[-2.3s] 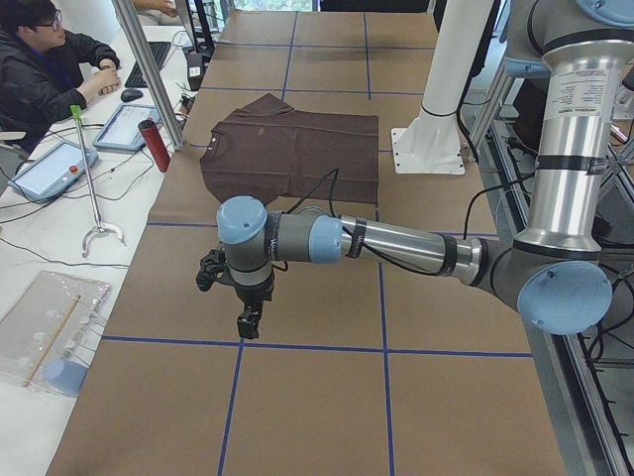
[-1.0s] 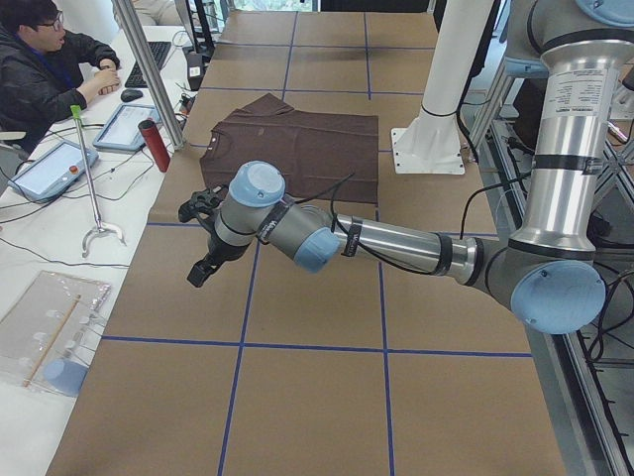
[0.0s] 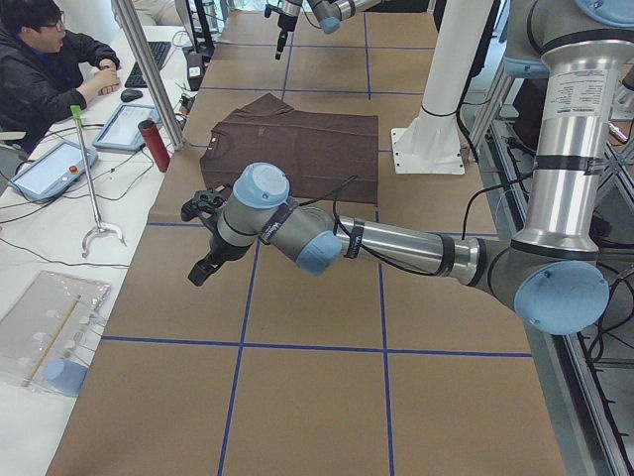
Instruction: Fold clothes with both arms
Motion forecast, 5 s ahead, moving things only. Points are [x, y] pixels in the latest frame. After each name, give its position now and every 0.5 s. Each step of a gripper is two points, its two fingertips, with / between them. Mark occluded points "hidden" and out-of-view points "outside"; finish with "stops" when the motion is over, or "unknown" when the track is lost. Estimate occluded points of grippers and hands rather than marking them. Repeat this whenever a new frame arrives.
robot's right gripper: [277, 62]/[278, 57] [270, 82]/[271, 77] [267, 91]/[268, 86] [267, 94]/[268, 89] [268, 96]/[269, 92] [269, 98]/[270, 93] [268, 97]/[268, 96] [263, 97]/[264, 97] [260, 100]/[260, 100] [262, 117]/[262, 116] [257, 125]/[259, 119]

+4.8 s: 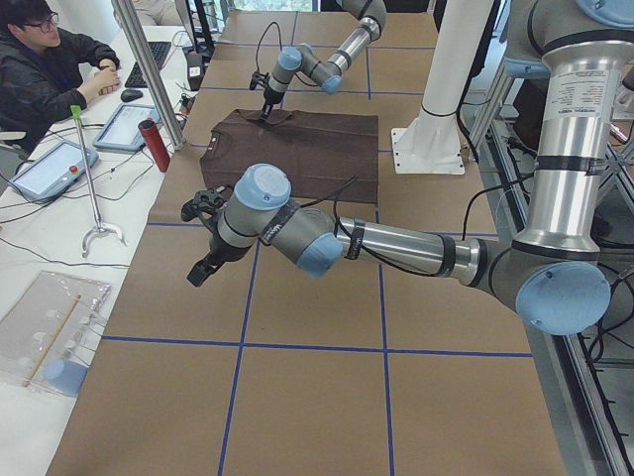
robot's left gripper: [197, 283]/[225, 260] [194, 278]/[222, 255] [193, 252]/[217, 227] [194, 232]/[211, 207] [201, 223]/[208, 203] [220, 217]/[223, 200] [228, 219]/[232, 204] [229, 223]/[234, 208] [236, 223]/[240, 208] stops
robot's right gripper: [260, 123]/[260, 122] [249, 117]/[253, 105] [239, 74]/[242, 64] [250, 35]/[249, 28] [255, 29]/[254, 21] stops

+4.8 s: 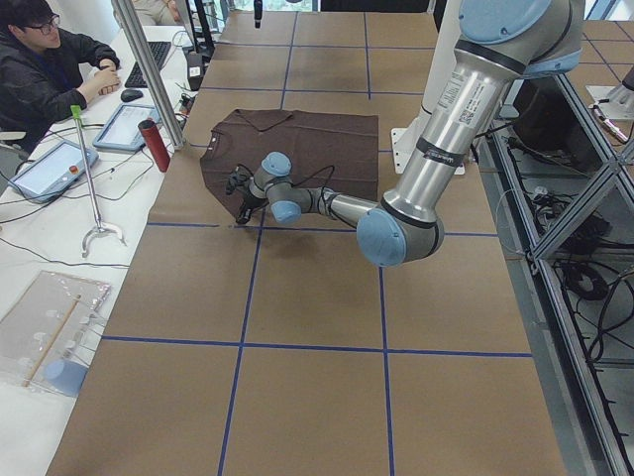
robot's left gripper: [238, 223]/[242, 210] [240, 215]/[240, 214] [245, 193]/[245, 192] [252, 175]/[252, 175] [251, 174]/[251, 168] [260, 163]/[263, 146] [290, 158]/[294, 138] [333, 173]/[334, 153] [356, 194]/[355, 178] [364, 201]/[363, 187] [368, 201]/[367, 190]
robot's right gripper: [258, 29]/[257, 22] [258, 29]/[257, 22] [258, 29]/[257, 22] [258, 29]/[258, 22] [259, 29]/[258, 21] [266, 30]/[267, 23] [296, 61]/[300, 53] [346, 83]/[350, 76] [363, 90]/[367, 84] stops

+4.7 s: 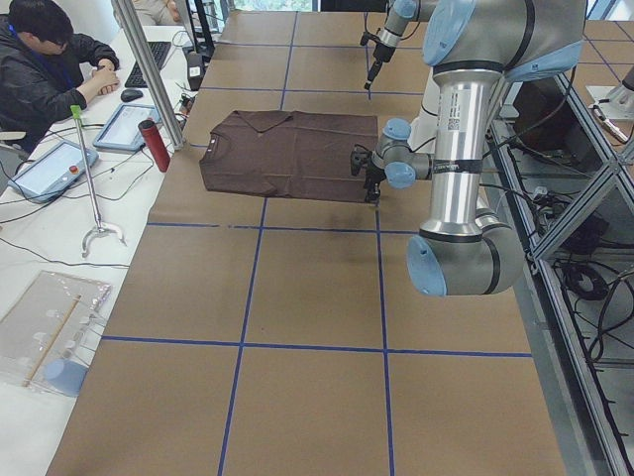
robot's left gripper: [366, 201]/[365, 188] [369, 203]/[368, 191] [371, 205]/[371, 193] [373, 205]/[372, 194] [374, 204]/[374, 195] [374, 201]/[374, 199] [374, 193]/[374, 192] [375, 189]/[375, 189] stops
robot's right gripper: [365, 90]/[369, 84] [365, 90]/[369, 84] [365, 90]/[369, 84] [365, 90]/[368, 84] [365, 90]/[368, 84] [365, 90]/[368, 84] [365, 92]/[368, 86] [364, 103]/[367, 97] [368, 113]/[370, 106] [371, 117]/[373, 111] [372, 119]/[374, 113]

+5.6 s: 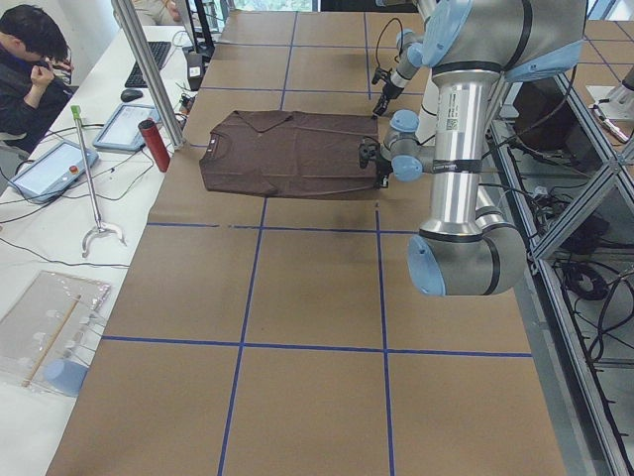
dark brown T-shirt: [291, 154] [291, 154] [291, 154] [291, 154] [291, 154] [292, 153] [294, 152] [304, 153] [314, 153] [311, 156] [303, 159]
robot's left gripper: [375, 187]/[375, 187] [375, 186]/[375, 186] [376, 186]/[375, 185] [375, 186]/[375, 185] [376, 186]/[375, 185] [376, 186]/[375, 185] [382, 173]/[382, 173] [405, 129]/[405, 129] [388, 128]/[388, 127] [343, 133]/[343, 133] [304, 145]/[304, 145]
robot's right gripper: [372, 120]/[374, 114] [372, 119]/[373, 116] [371, 117]/[371, 117] [371, 120]/[372, 113] [371, 121]/[372, 115] [371, 120]/[371, 119] [369, 110]/[369, 109] [383, 74]/[383, 74] [369, 71]/[369, 70] [337, 65]/[337, 65] [305, 79]/[305, 79]

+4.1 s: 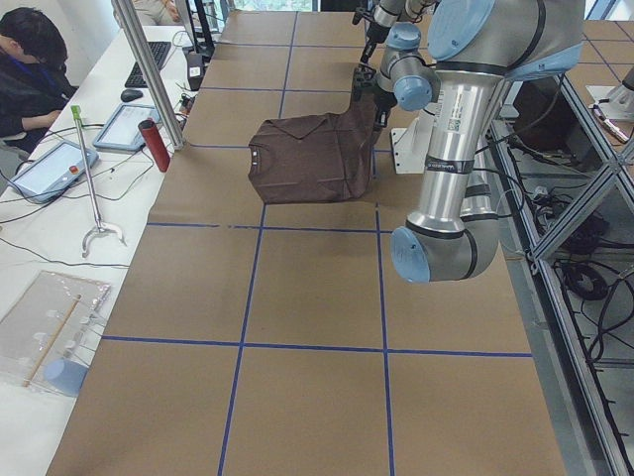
dark brown T-shirt: [317, 154] [309, 157] [301, 160] stops
robot's left gripper: [376, 130]/[376, 129] [331, 134]/[331, 134] [294, 152]/[294, 151] [269, 182]/[269, 182] [263, 198]/[263, 198] [262, 198]/[264, 190] [275, 192]/[281, 173] [313, 201]/[315, 183] [329, 200]/[329, 189] [335, 200]/[335, 189] [338, 197]/[338, 192]
robot's right gripper: [360, 71]/[360, 71] [329, 65]/[329, 64] [296, 87]/[296, 87] [274, 104]/[274, 104] [271, 110]/[272, 110] [270, 112]/[273, 109] [268, 103]/[273, 92] [269, 99]/[274, 87] stops

